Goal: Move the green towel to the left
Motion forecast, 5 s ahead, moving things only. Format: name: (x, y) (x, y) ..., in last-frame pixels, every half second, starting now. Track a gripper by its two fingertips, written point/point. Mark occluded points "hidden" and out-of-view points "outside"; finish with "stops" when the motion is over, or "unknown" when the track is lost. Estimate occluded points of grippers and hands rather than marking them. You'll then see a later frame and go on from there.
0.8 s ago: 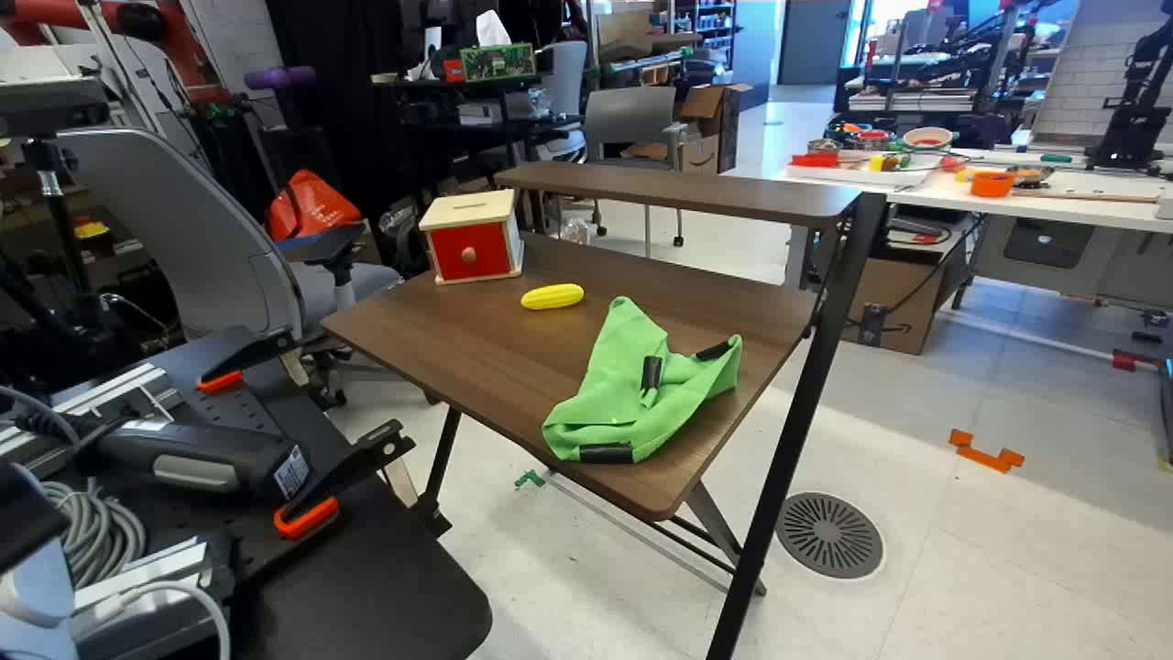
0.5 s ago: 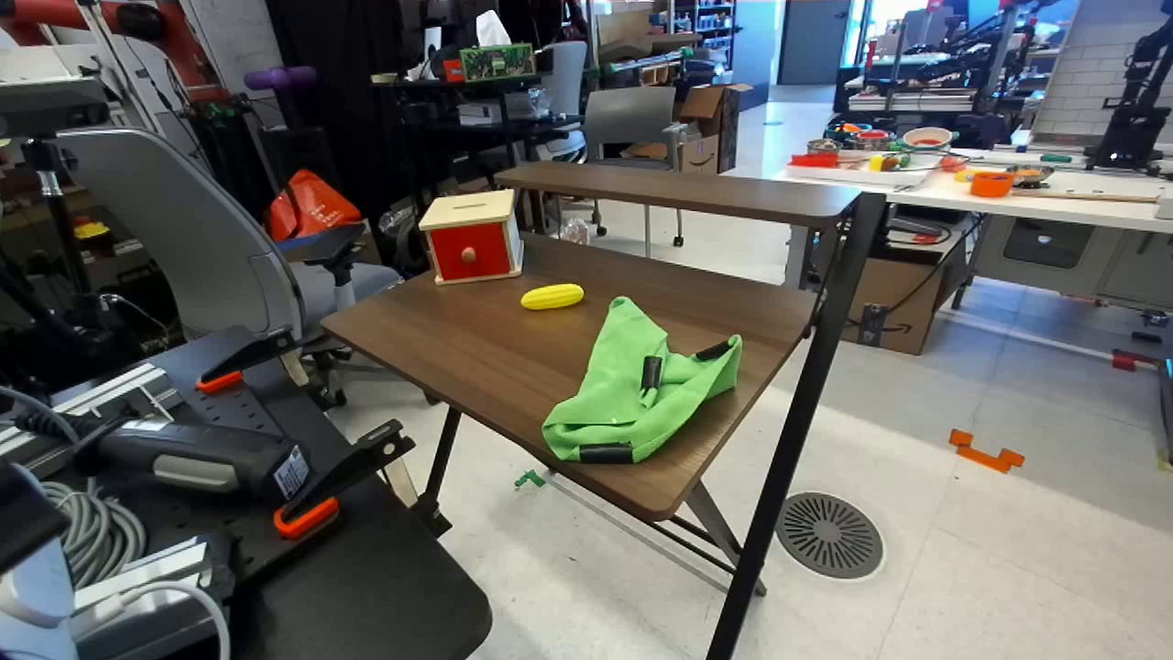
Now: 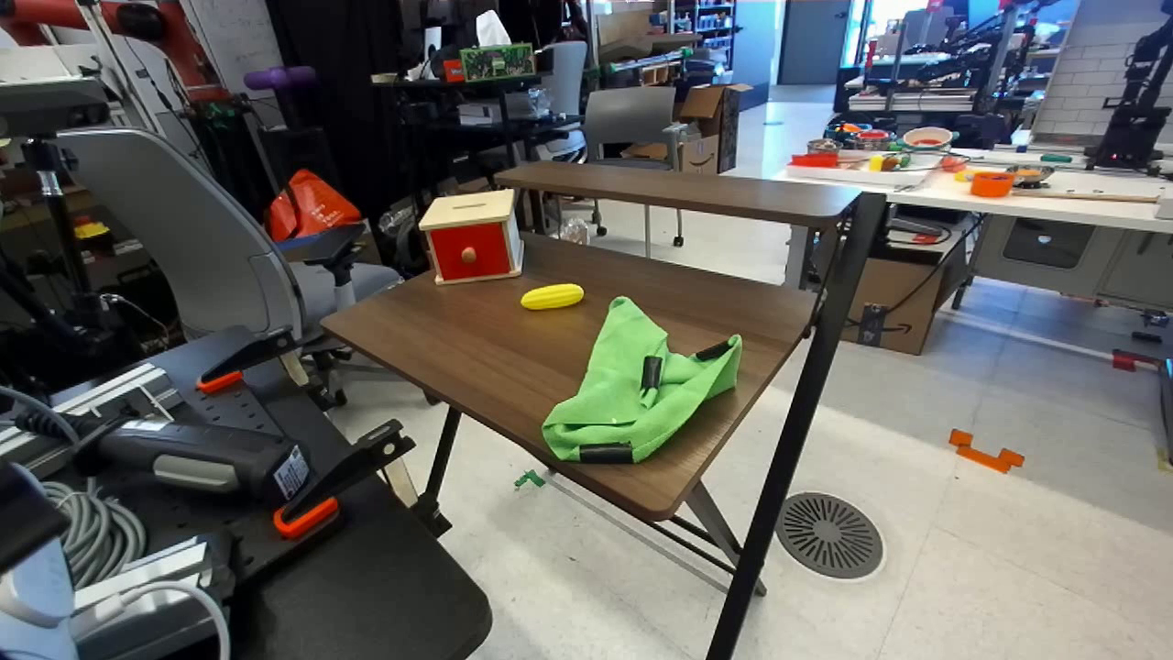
green towel: (640, 385) (640, 385) (640, 385) (640, 385) (640, 385) (640, 385) (637, 384) (629, 383) (621, 381) stops
gripper: outside outside (343, 34)/(384, 50) (499, 234)/(528, 220) (624, 323)/(633, 292) (662, 365)/(662, 327) (637, 399)/(636, 359) (604, 384)/(598, 347) (581, 380)/(571, 344) (581, 386)/(570, 348) (573, 375)/(556, 337)

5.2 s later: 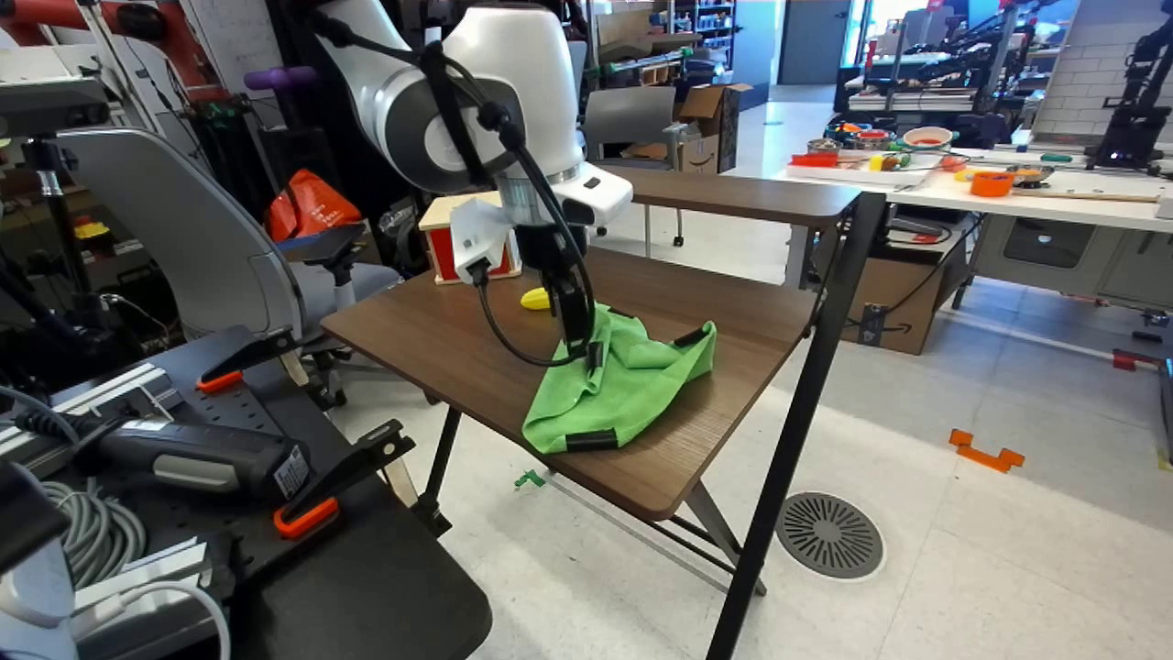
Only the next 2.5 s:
green towel: (614, 376) (614, 376) (607, 374) (590, 369) (554, 350) (519, 331)
yellow toy corn: (552, 295) (552, 295) (551, 295) (550, 295) (522, 288) (483, 277)
gripper: (576, 357)/(559, 318) (611, 357)/(594, 315) (604, 415)/(590, 370) (588, 403)/(572, 361) (553, 384)/(534, 347) (519, 358)/(499, 326)

